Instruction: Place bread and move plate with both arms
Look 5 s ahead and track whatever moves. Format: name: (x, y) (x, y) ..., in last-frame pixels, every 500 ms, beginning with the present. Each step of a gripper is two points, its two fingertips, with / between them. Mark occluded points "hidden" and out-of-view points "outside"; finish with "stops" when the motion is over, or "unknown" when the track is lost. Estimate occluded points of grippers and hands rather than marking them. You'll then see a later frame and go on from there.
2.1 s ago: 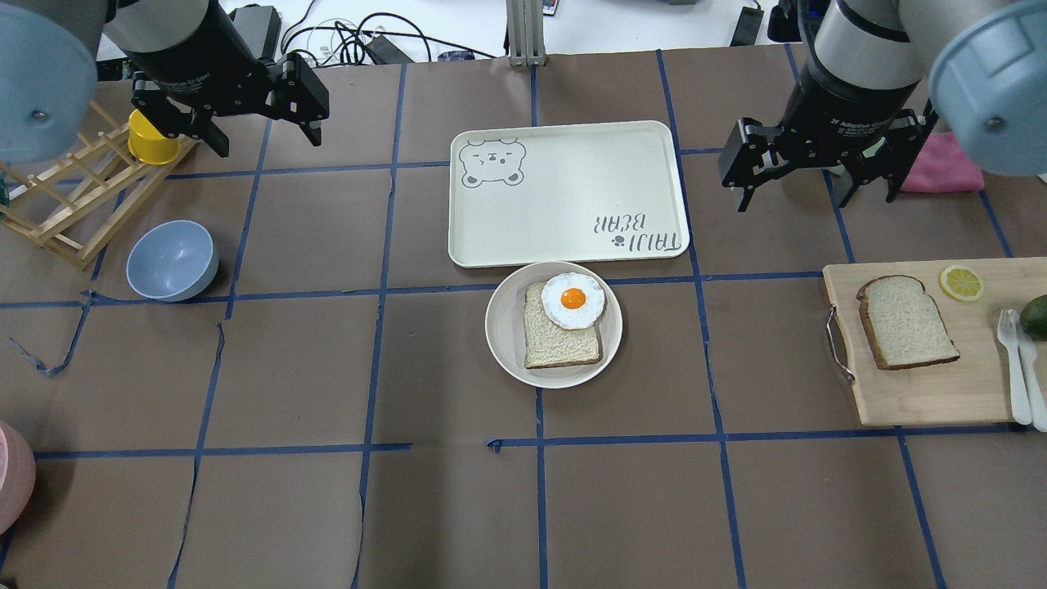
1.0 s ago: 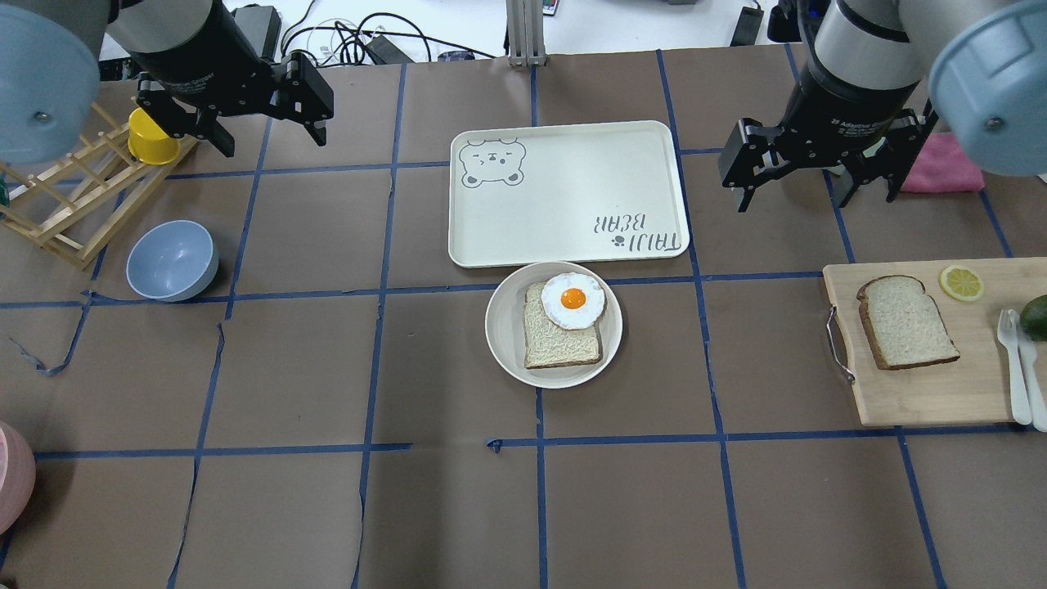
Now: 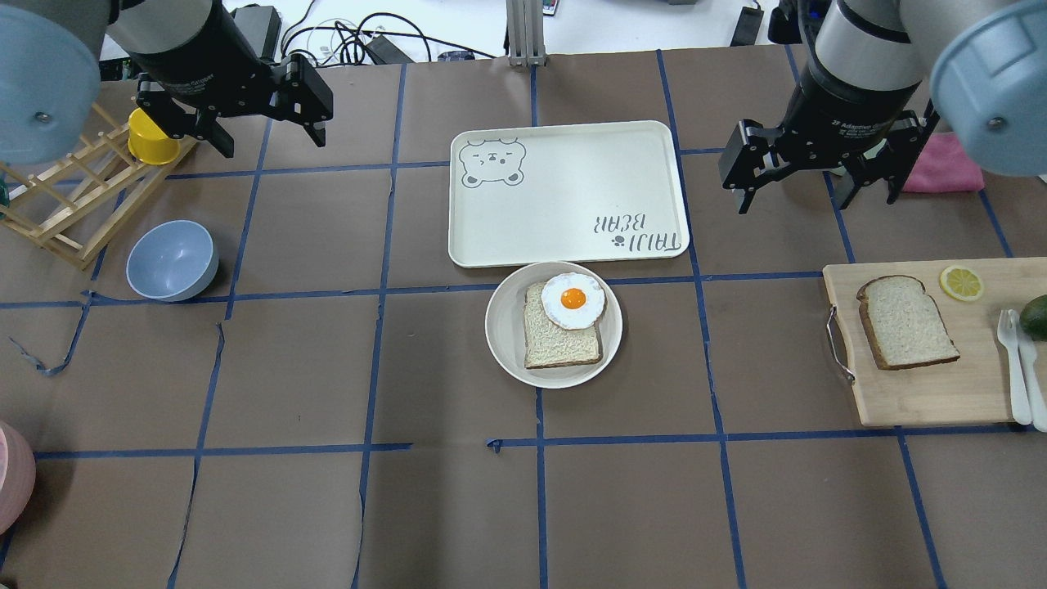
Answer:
robot's right gripper: (744, 206)/(834, 202) (744, 207)/(835, 204) (749, 206)/(839, 202) (810, 196)/(901, 199) (846, 236)/(929, 248) (852, 257)/(916, 270) (851, 276)/(889, 284) (854, 286)/(889, 292) (857, 291)/(887, 296) (857, 293)/(884, 298) (881, 299)/(883, 299)

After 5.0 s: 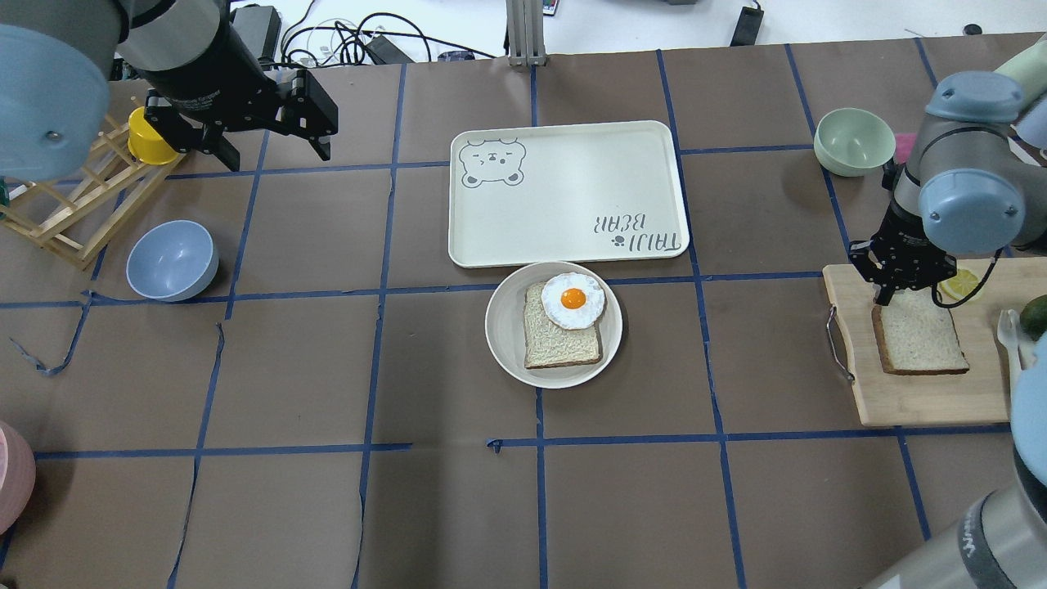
bread slice with dark crust: (918, 329) (925, 320) (925, 296) (879, 267) (785, 256) (682, 271) (588, 286) (571, 300) (570, 307) (566, 306) (562, 305)
robot's right gripper: (882, 299)/(884, 299) (896, 289)/(897, 289) (915, 257)/(917, 257) (883, 229)/(885, 229) (760, 211)/(762, 211) (635, 220)/(636, 220) (578, 244)/(579, 245) (561, 259)/(562, 260) (559, 267)/(560, 268) (552, 258)/(553, 258) (548, 258)/(550, 259)

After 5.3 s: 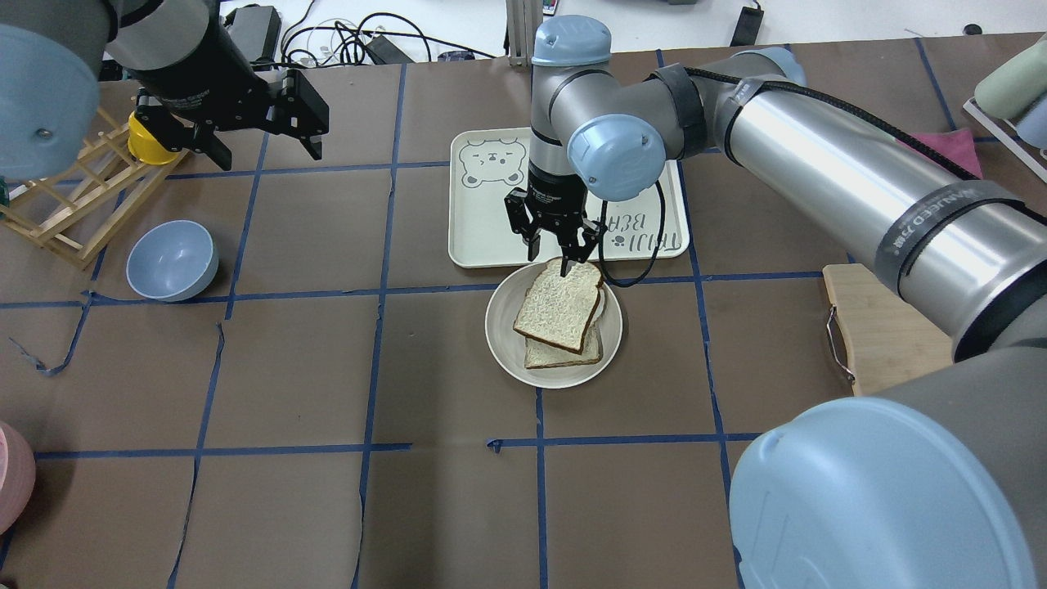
bread slice with dark crust: (560, 304) (559, 304) (558, 304) (558, 304) (558, 304) (557, 304) (555, 301) (553, 296) (555, 287) (556, 280) (558, 269)
round white plate: (553, 324) (553, 324) (553, 324) (553, 324) (553, 324) (553, 324) (552, 323) (552, 320) (554, 312) (556, 304) (558, 294)
pale bread slice: (561, 326) (561, 326) (561, 326) (561, 326) (561, 326) (561, 326) (561, 325) (560, 322) (563, 313) (564, 306) (566, 297)
fried egg: (573, 301) (573, 301) (573, 301) (573, 301) (573, 301) (573, 301) (571, 300) (569, 296) (570, 287) (571, 280) (569, 269)
robot's left gripper: (233, 163)/(316, 152) (236, 166)/(319, 156) (306, 206)/(379, 190) (396, 267)/(459, 251) (434, 308)/(491, 292) (454, 331)/(501, 319) (470, 335)/(511, 325) (490, 328)/(502, 325) (493, 319)/(499, 317) (493, 308)/(499, 306) (495, 301)/(501, 299)
robot's right gripper: (536, 257)/(566, 271) (539, 222)/(594, 245) (617, 166)/(686, 183) (687, 178)/(763, 183) (708, 175)/(786, 182) (717, 178)/(799, 184) (733, 207)/(818, 205) (745, 205)/(832, 197) (745, 198)/(831, 190) stops

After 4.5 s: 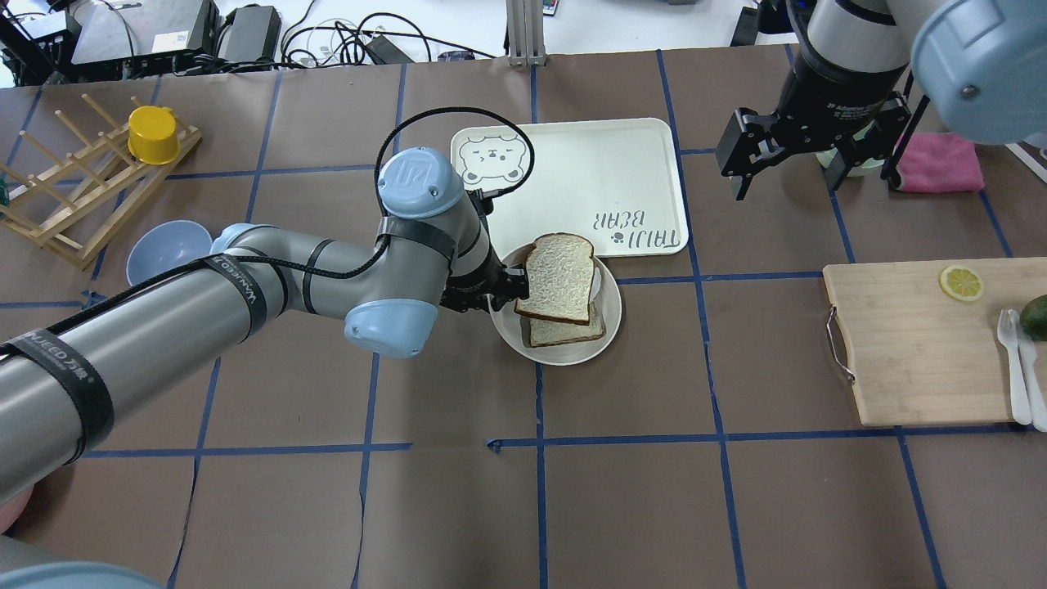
bread slice with dark crust: (556, 280) (558, 270) (554, 265) (549, 260) (546, 251) (534, 213) (533, 158) (546, 151) (556, 153) stops
round white plate: (556, 304) (558, 294) (554, 290) (549, 287) (546, 277) (537, 241) (535, 183) (549, 173) (561, 174) stops
pale bread slice: (564, 306) (566, 297) (562, 294) (558, 290) (556, 280) (547, 245) (545, 187) (556, 176) (567, 176) stops
fried egg: (571, 280) (569, 270) (565, 266) (561, 262) (559, 253) (550, 216) (547, 160) (557, 151) (566, 153) stops
robot's left gripper: (493, 308)/(499, 307) (495, 301)/(501, 299) (498, 297)/(503, 296) (489, 299)/(493, 297) (487, 292)/(492, 289) (478, 259)/(483, 256) (479, 199)/(483, 196) (492, 175)/(496, 173) (510, 192)/(515, 189) (491, 168)/(520, 146) (414, 147)/(470, 125)

